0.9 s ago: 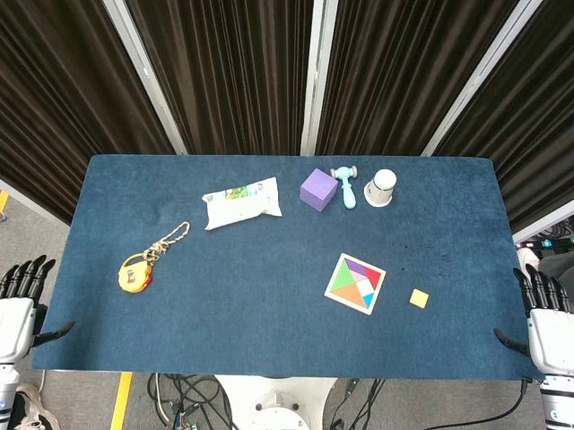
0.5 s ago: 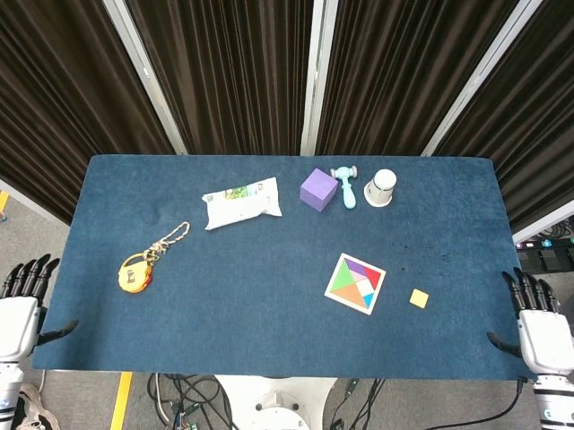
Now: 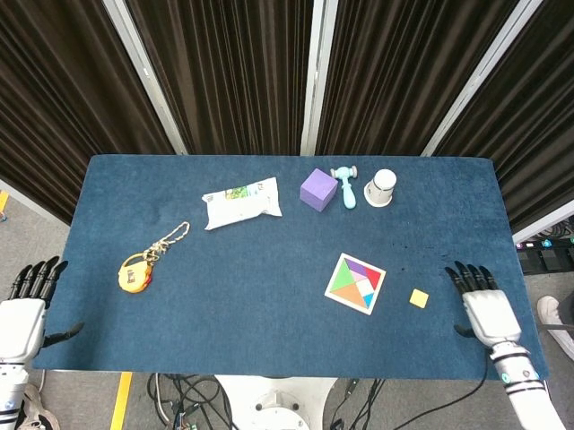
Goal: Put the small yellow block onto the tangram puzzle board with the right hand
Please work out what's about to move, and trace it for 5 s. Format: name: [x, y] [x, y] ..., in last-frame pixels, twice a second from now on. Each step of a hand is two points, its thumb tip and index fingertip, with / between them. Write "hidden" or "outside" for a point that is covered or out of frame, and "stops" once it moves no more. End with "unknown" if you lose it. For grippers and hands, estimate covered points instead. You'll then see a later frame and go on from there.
small yellow square block: [419, 298] [419, 298] [419, 298] [419, 298] [419, 298] [417, 295] [416, 294] [413, 289] [386, 281] [371, 284] [366, 285]
right robot hand: [454, 325]/[446, 268] [429, 318]/[415, 265] [424, 311]/[410, 270] [425, 307]/[410, 271] [423, 308]/[411, 273] [421, 304]/[413, 278] [419, 303]/[413, 281] [416, 299]/[408, 277] [392, 290]/[378, 271] [377, 292]/[364, 272] [371, 294]/[358, 273]

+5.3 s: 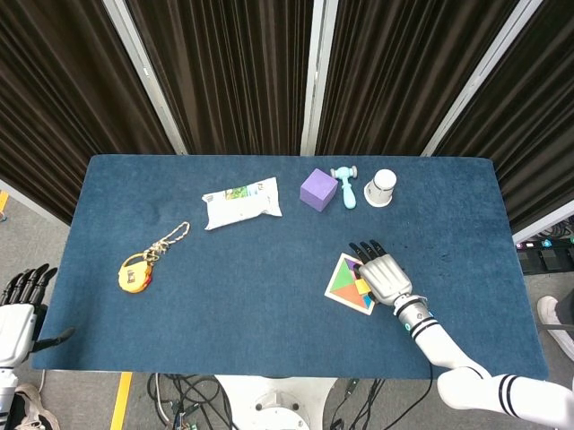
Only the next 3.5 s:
right robot hand: [370, 295]/[356, 274] [370, 293]/[355, 267] [364, 289]/[344, 254] [359, 286]/[337, 247] [358, 284]/[335, 245] [358, 286]/[337, 251] [364, 288]/[344, 249] [393, 286]/[376, 238]

